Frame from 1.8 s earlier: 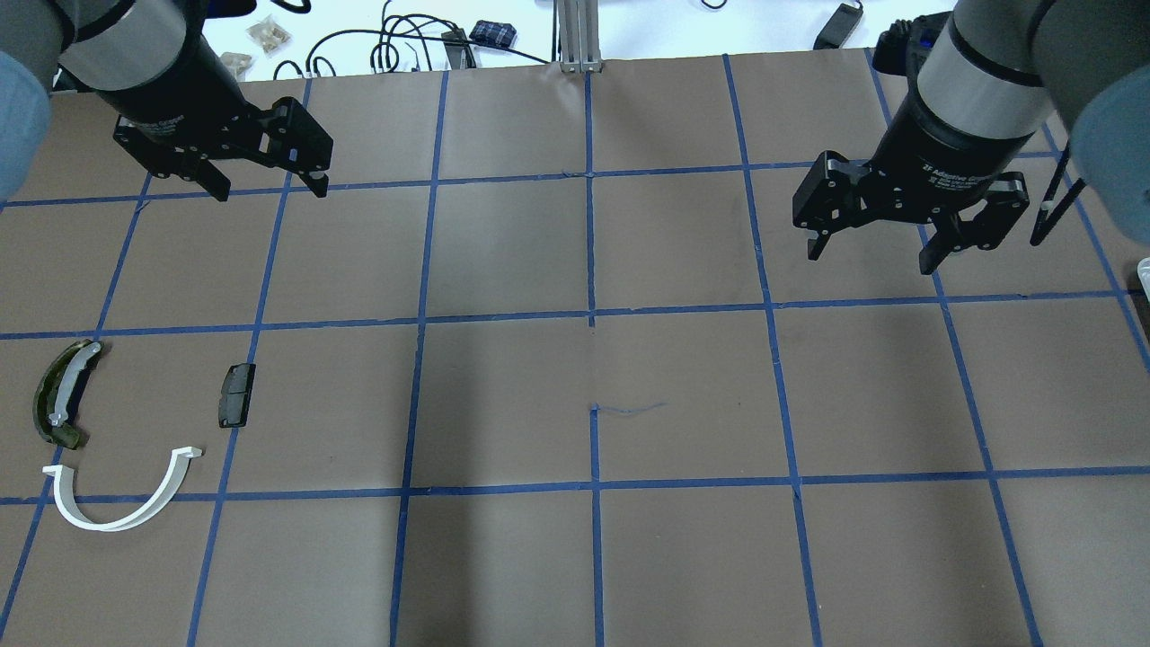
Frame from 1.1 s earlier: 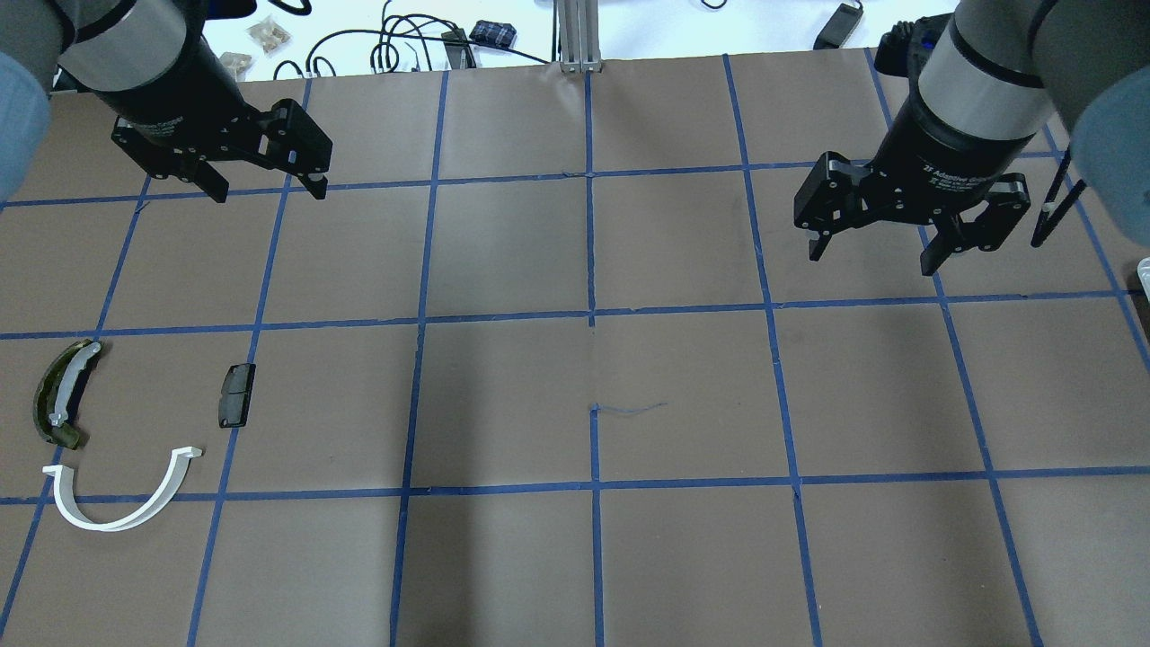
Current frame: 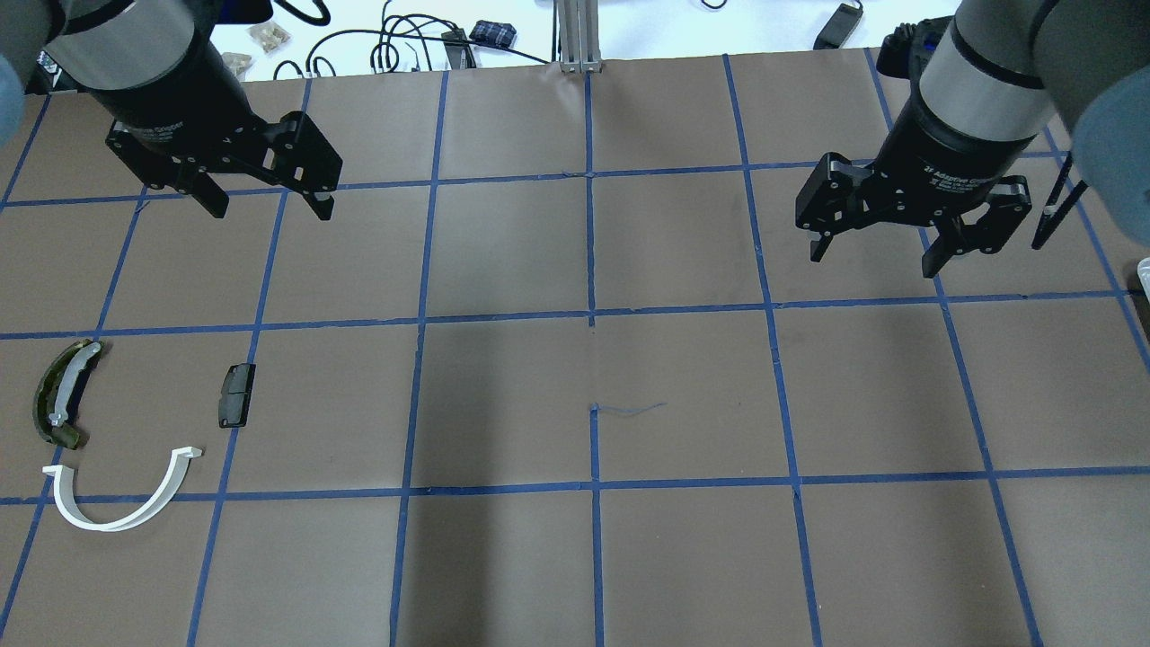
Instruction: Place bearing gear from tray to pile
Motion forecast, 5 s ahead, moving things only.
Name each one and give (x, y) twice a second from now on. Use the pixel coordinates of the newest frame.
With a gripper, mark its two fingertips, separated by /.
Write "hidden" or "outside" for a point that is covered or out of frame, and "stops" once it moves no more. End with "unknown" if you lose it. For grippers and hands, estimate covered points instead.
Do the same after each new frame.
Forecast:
robot's right gripper: (819, 255)/(923, 269) (893, 233)/(997, 252) (1058, 227)/outside outside outside outside outside outside outside outside outside

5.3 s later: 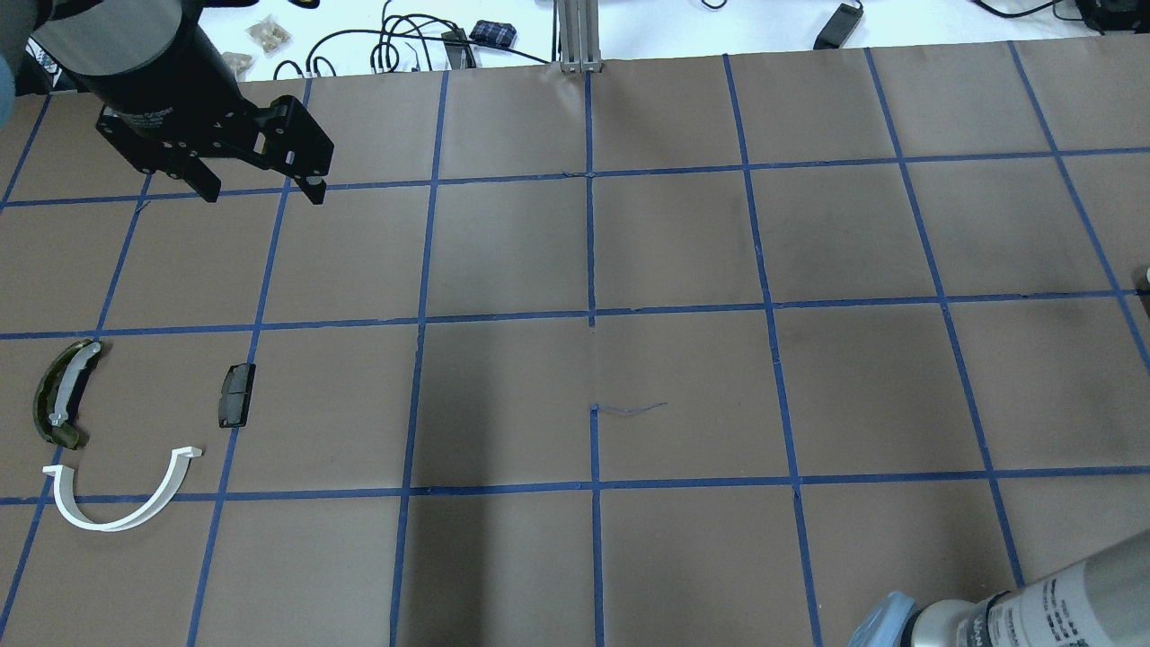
small black bearing gear: hidden (959, 229) (755, 254) (640, 315) (587, 367) stops
robot's left gripper: (221, 194)/(318, 196) (222, 195)/(318, 197) (223, 194)/(319, 196) (223, 193)/(319, 195) (225, 193)/(321, 194) (223, 191)/(319, 192) (222, 192)/(318, 194) (221, 190)/(318, 192) (219, 188)/(316, 190) (224, 191)/(320, 192) (266, 225)/(357, 225)
robot's right gripper: outside (964, 223)/(982, 225) (741, 249)/(759, 252) (627, 328)/(645, 332) (586, 369)/(603, 372) (572, 363)/(591, 366) (590, 307)/(653, 312) (795, 239)/(869, 239) (1043, 245)/(1124, 241) outside outside

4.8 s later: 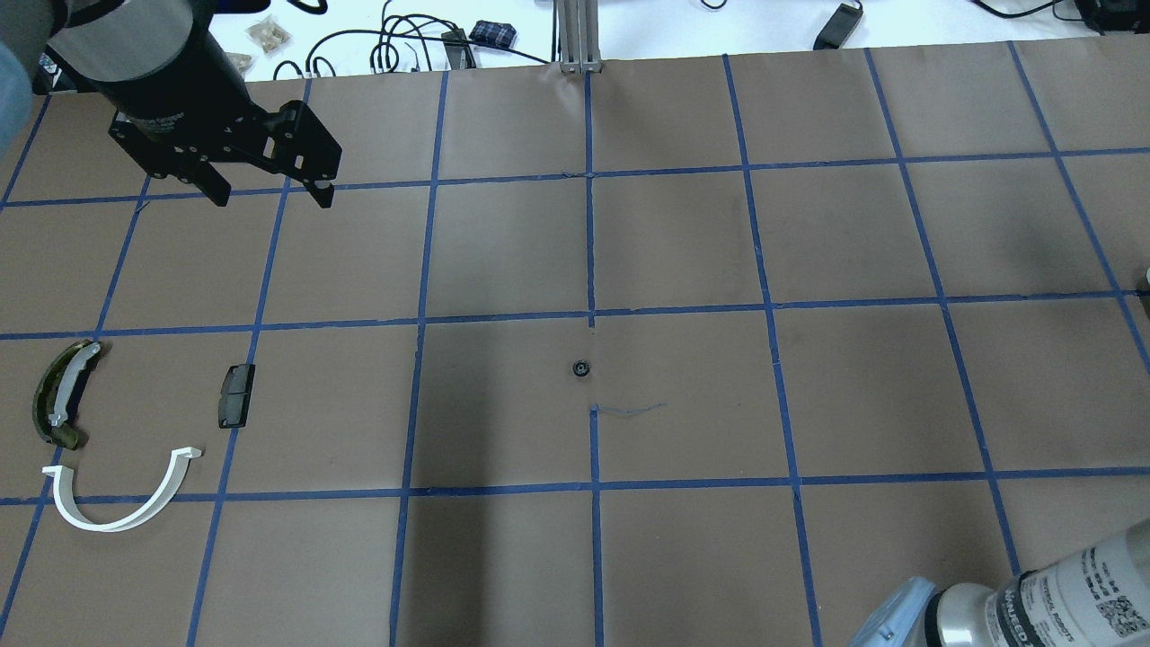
small black bearing gear: (580, 368) (580, 368) (580, 368) (580, 368) (580, 368) (580, 368) (514, 362) (338, 345) (182, 336) (161, 375) (155, 386)
small black bearing gear: hidden hidden hidden hidden hidden hidden hidden hidden (814, 233) (651, 297) (581, 354)
robot's left gripper: (232, 198)/(327, 199) (355, 270)/(439, 268) (477, 321)/(549, 315) (532, 359)/(597, 355) (544, 363)/(606, 358) (564, 370)/(593, 368) (550, 351)/(566, 350) (358, 292)/(375, 292) (162, 338)/(177, 340) (132, 379)/(150, 381) (133, 359)/(168, 362)
robot's right gripper: outside outside outside outside outside outside outside (1030, 219)/(1050, 222) (796, 226)/(815, 229) (629, 287)/(646, 291) (579, 356)/(594, 360)

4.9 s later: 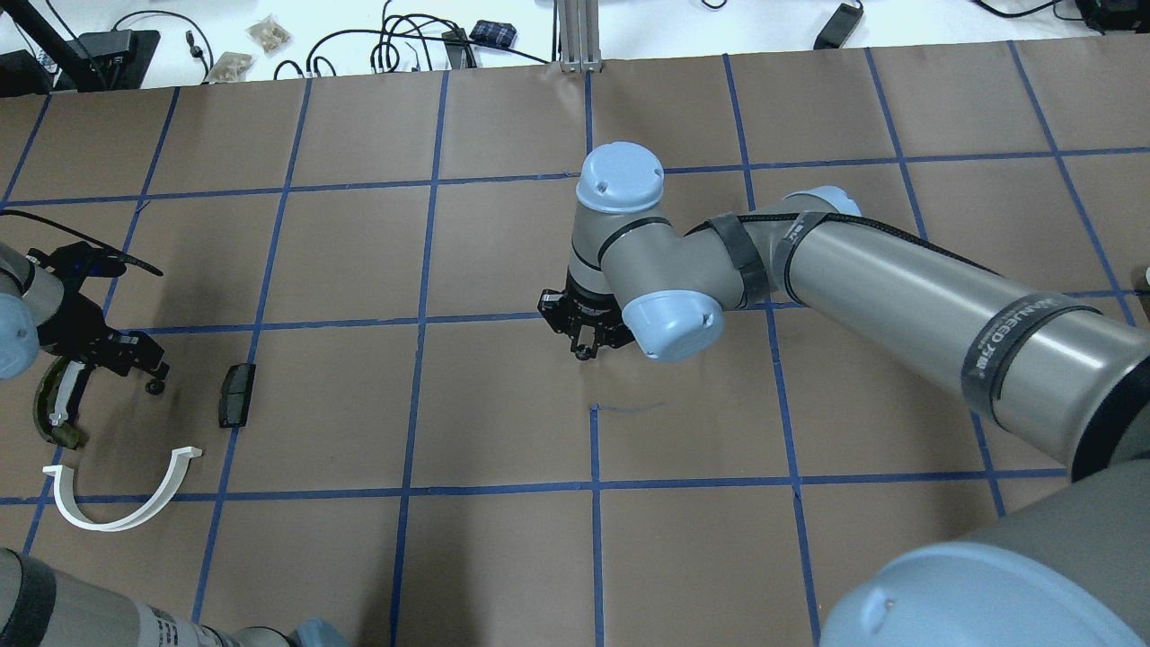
small black bearing gear: (582, 352) (576, 362) (571, 368) (571, 368) (571, 368) (571, 368) (571, 368) (556, 359) (429, 335) (237, 329) (196, 359)
robot's left gripper: (132, 368)/(163, 370) (177, 312)/(220, 315) (291, 286)/(344, 284) (416, 303)/(470, 293) (524, 347)/(576, 335) (547, 372)/(597, 362) (554, 369)/(594, 361) (560, 363)/(576, 361) (434, 327)/(451, 327) (239, 326)/(255, 329) (155, 366)/(170, 369)
robot's right gripper: (581, 350)/(597, 355) (572, 364)/(588, 369) (569, 339)/(608, 351) (682, 269)/(755, 281) (832, 241)/(922, 247) (854, 229)/(951, 232) (829, 256)/(927, 250) (824, 251)/(921, 243) stops

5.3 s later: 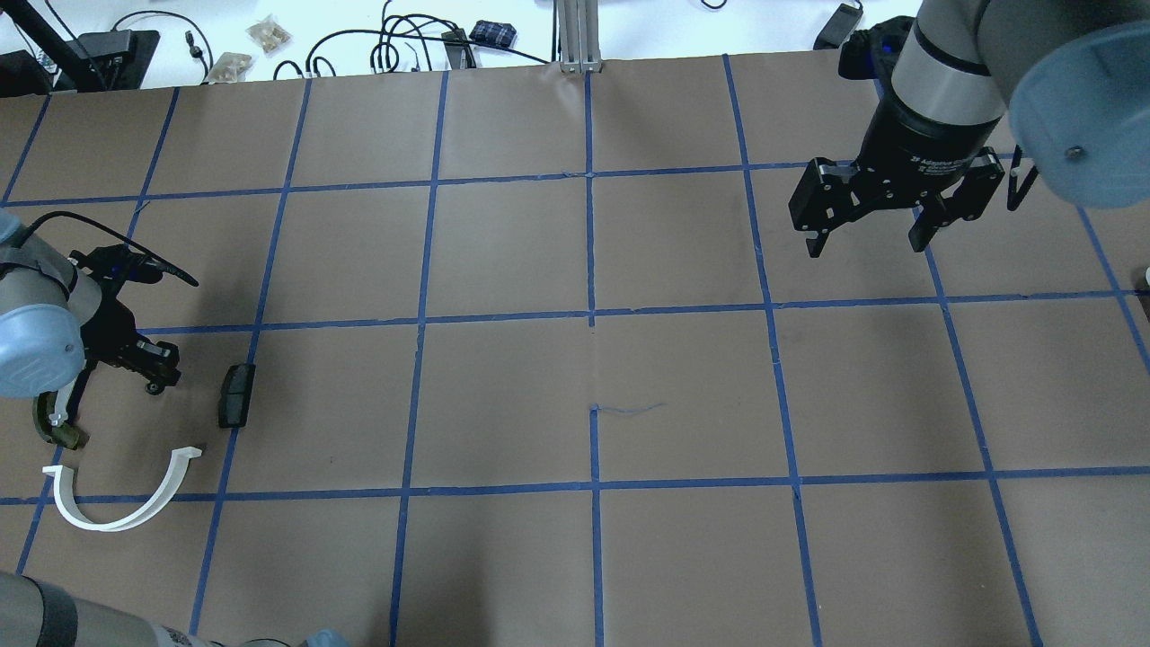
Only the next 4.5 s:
robot's left gripper: (159, 374)/(174, 377) (151, 368)/(180, 373) (155, 314)/(203, 321) (198, 221)/(270, 223) (272, 196)/(371, 194) (231, 188)/(334, 182) (191, 204)/(293, 193) stops

